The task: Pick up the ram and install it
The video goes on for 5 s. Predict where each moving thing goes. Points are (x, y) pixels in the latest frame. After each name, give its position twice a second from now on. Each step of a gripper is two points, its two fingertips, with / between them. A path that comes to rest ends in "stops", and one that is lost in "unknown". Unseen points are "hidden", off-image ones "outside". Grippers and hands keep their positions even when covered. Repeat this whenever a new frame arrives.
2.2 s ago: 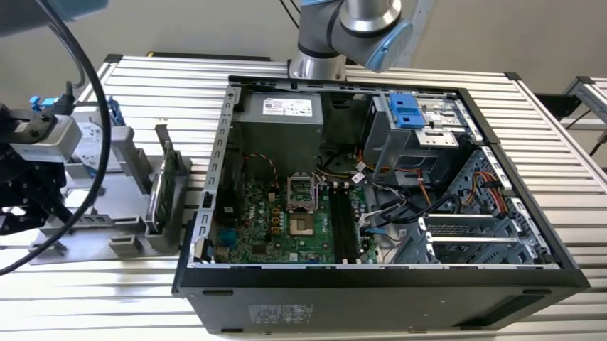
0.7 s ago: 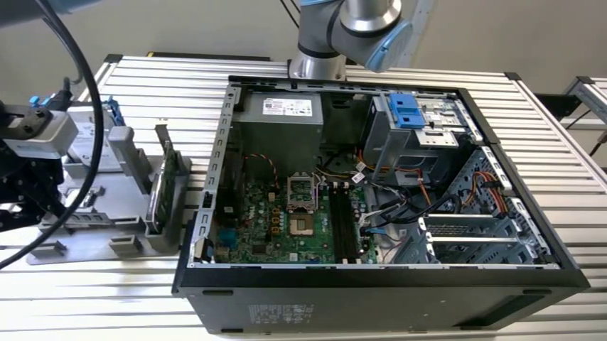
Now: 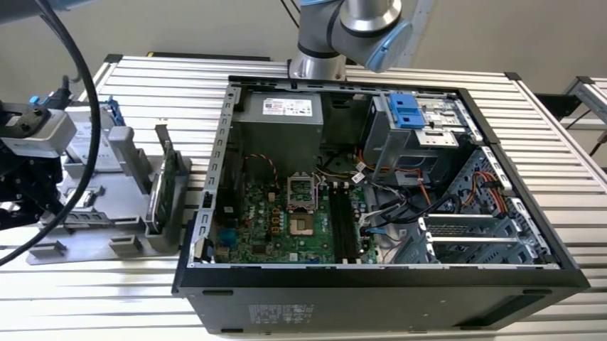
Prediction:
RAM stick: (66, 217) (65, 216) (64, 216) (62, 214) (59, 212) (54, 208) (48, 204) (43, 199) (39, 194) (35, 190) (32, 186)
gripper: (61, 220)/(61, 220) (60, 219)/(60, 219) (59, 219)/(59, 219) (57, 217)/(57, 217) (54, 214)/(54, 214) (50, 210)/(50, 210) (45, 205)/(45, 205) (40, 201)/(40, 201) (35, 197)/(35, 197) (31, 193)/(31, 193) (26, 188)/(26, 188)

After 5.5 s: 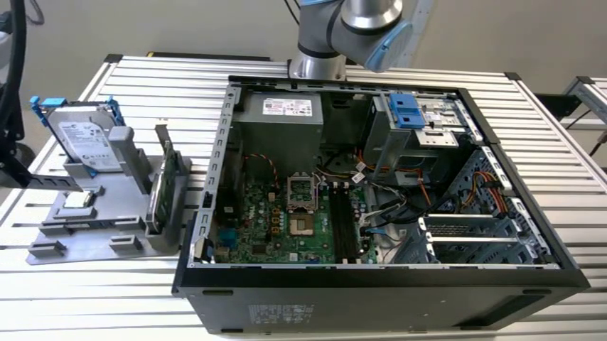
RAM stick: (27, 182) (23, 179) (19, 175) (15, 172) (12, 169) (8, 166) (3, 159) (1, 153) (0, 148) (0, 145) (0, 141)
gripper: (21, 184)/(21, 184) (17, 181)/(17, 181) (13, 178)/(13, 178) (9, 175)/(9, 175) (6, 172)/(6, 172) (1, 168)/(1, 168) outside outside outside outside outside

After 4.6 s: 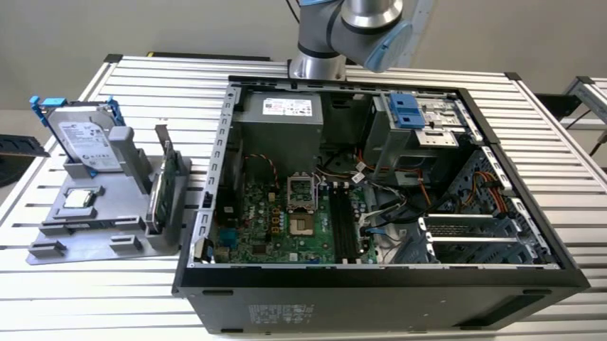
RAM stick: (0, 144) (0, 140) (0, 136) (0, 133) (0, 130) (0, 127) (0, 124) (0, 121) (0, 119) stops

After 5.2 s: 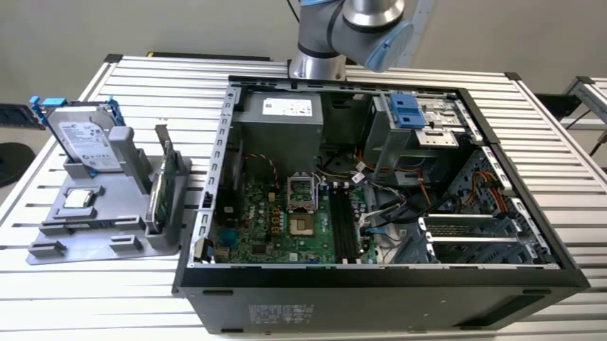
RAM stick: (0, 116) (0, 114) (1, 114) (2, 114) (4, 114) (8, 114) (18, 114) (27, 114) (37, 114) (45, 114) (52, 115)
gripper: outside outside outside outside (4, 120)/(4, 120) (10, 120)/(10, 120) (20, 120)/(20, 120) (31, 120)/(31, 120) (40, 120)/(40, 120) (48, 120)/(48, 120) (56, 120)/(56, 120)

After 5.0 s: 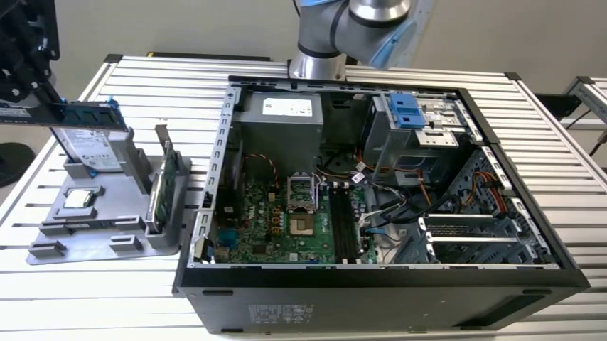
RAM stick: (52, 115) (59, 115) (66, 115) (74, 115) (81, 116) (87, 116) (94, 116) (100, 116) (106, 116) (113, 116) (120, 116)
gripper: (56, 120)/(56, 120) (64, 121)/(64, 121) (72, 121)/(72, 121) (80, 121)/(80, 121) (87, 121)/(87, 121) (95, 121)/(95, 121) (103, 121)/(103, 121) (110, 121)/(110, 121) (115, 121)/(115, 121) (121, 121)/(121, 121) (130, 121)/(130, 121)

